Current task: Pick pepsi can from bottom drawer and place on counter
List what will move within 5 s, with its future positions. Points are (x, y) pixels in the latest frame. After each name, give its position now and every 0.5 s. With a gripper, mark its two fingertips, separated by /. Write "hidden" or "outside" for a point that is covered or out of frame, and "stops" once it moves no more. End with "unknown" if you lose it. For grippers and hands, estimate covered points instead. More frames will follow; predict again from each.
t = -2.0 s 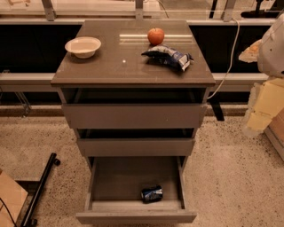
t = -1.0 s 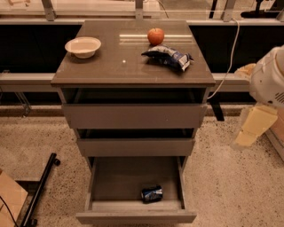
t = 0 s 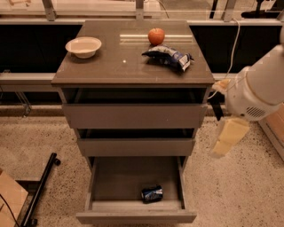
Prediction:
robot gripper with yellow fingers: (213, 86)/(214, 156) (195, 103)/(195, 165) (186, 111)/(184, 170) (182, 116)/(178, 172) (177, 121)/(173, 175) (174, 129)/(168, 178) (171, 131)/(165, 180) (166, 136)/(162, 182) (161, 143)/(160, 185) (159, 146)/(158, 188) (158, 153)/(157, 193)

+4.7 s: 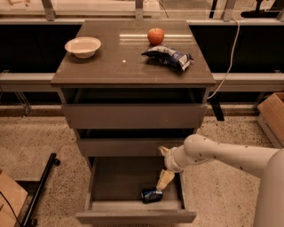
blue pepsi can: (152, 194) (152, 194) (152, 194) (152, 194) (152, 194) (152, 194) (152, 194) (150, 192) (148, 190) (147, 187) (148, 184)
robot gripper with yellow fingers: (159, 147)/(158, 189) (157, 156)/(156, 194) (157, 162)/(156, 198) (157, 166)/(155, 200) (155, 167)/(153, 200) (154, 171)/(151, 202) (153, 179)/(150, 204) (150, 182)/(148, 198) (149, 181)/(147, 197) (148, 178)/(146, 195) (148, 174)/(147, 192)

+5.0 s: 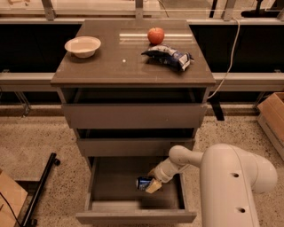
blue pepsi can: (148, 184) (150, 177) (147, 161) (143, 141) (138, 120) (136, 114) (134, 107) (130, 95) (123, 72) (116, 49) (114, 42)
robot gripper with yellow fingers: (148, 174)/(147, 192) (150, 168)/(150, 186) (147, 152)/(148, 171) (142, 130)/(144, 151) (137, 109)/(140, 132) (135, 102)/(138, 125) (132, 96)/(137, 118) (128, 83)/(134, 107) (121, 57)/(129, 84) (113, 32)/(125, 62) (112, 24)/(124, 56)

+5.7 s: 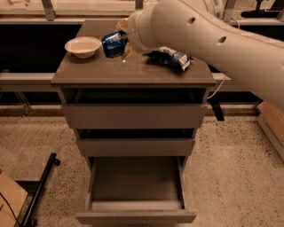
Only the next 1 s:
blue pepsi can: (117, 43) (123, 45) (128, 51)
robot gripper with yellow fingers: (116, 27)/(125, 58) (123, 30)/(130, 59) (130, 35)/(132, 63)

